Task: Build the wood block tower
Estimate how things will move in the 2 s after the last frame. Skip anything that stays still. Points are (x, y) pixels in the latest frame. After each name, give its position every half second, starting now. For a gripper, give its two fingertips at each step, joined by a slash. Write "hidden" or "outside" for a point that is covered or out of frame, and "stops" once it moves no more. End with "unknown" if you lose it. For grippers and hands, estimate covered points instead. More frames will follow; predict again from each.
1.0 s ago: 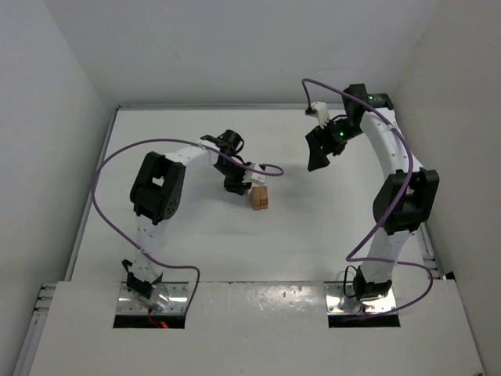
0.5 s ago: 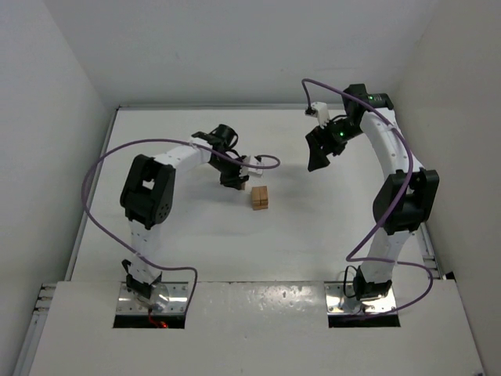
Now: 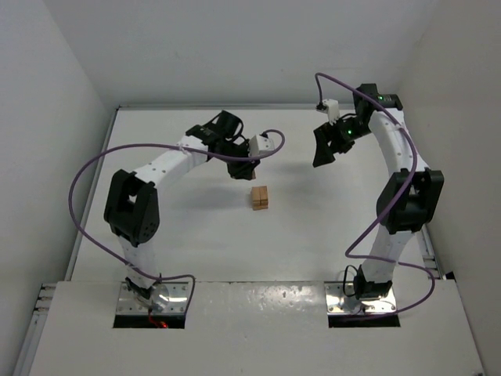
small wood block: (252, 175) (258, 183) hidden hidden (258, 193)
robot's left gripper: (251, 172)/(252, 178) (256, 183)/(258, 189) (258, 188)/(259, 195) (260, 187)/(262, 196) (256, 149)/(264, 173)

